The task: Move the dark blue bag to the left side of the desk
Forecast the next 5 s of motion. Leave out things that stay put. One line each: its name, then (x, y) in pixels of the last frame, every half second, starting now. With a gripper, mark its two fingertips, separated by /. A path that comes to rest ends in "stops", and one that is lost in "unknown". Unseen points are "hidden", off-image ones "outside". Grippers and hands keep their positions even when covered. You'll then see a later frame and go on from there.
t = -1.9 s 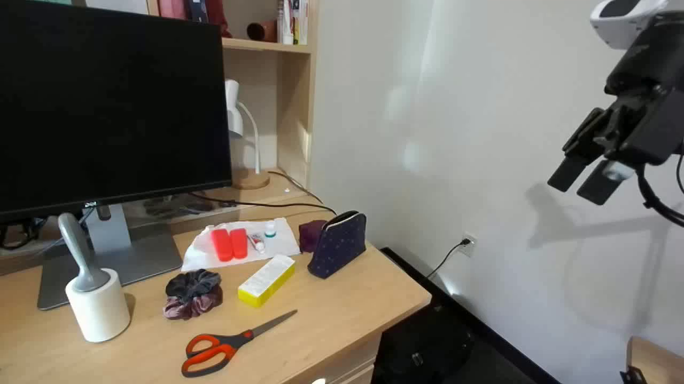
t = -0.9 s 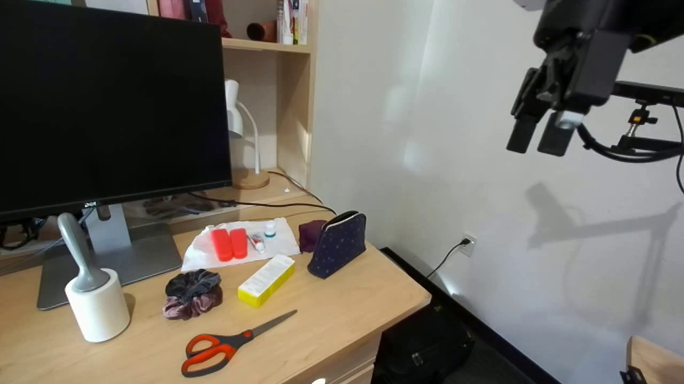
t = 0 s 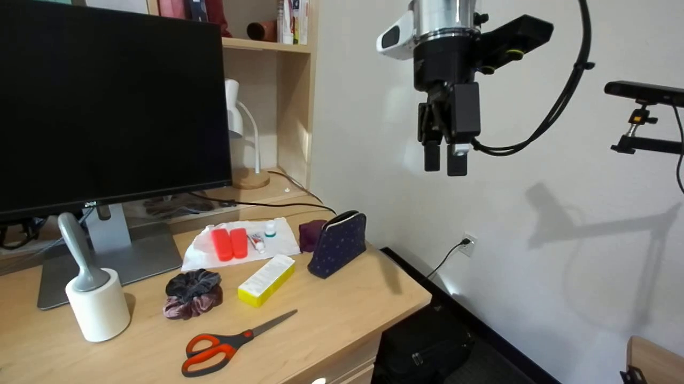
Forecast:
dark blue dotted bag: (339, 244) (339, 244) (339, 244) (339, 244) (339, 244) (339, 244) (339, 244) (337, 245) (334, 246) (329, 248) (322, 249)
gripper: (434, 171)/(456, 176) (420, 167)/(451, 173) (355, 178)/(385, 183) (333, 179)/(366, 183) (335, 186)/(364, 192) (323, 196)/(347, 212) (326, 212)/(350, 228) (325, 221)/(346, 235) (328, 226)/(337, 231) (328, 232)/(331, 233) (319, 235)/(322, 236)

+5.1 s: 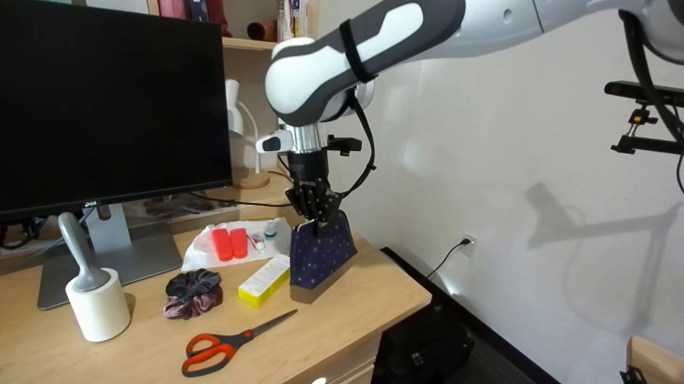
dark blue dotted bag: (322, 250) (318, 245) (311, 237) (277, 236) (266, 239) (226, 252) (210, 260) (196, 280) (168, 310) (157, 328) (154, 333)
gripper: (317, 234)/(320, 235) (313, 228)/(316, 229) (308, 224)/(311, 224) (270, 220)/(274, 221) (269, 221)/(273, 222) (211, 234)/(214, 237) (205, 240)/(207, 242) (191, 265)/(194, 268) (154, 294)/(157, 297) (145, 317)/(150, 319) (144, 323)/(150, 323)

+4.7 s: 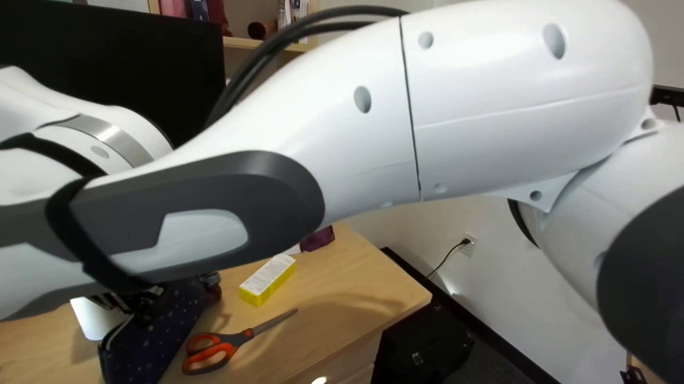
gripper: (146, 319)/(151, 320) (143, 323)/(155, 323) (126, 308)/(164, 313) (121, 283)/(164, 303) (150, 276)/(175, 309) (147, 258)/(160, 300) (144, 256)/(157, 298) (74, 210)/(55, 273) (21, 177)/outside (49, 101)/outside (57, 65)/outside

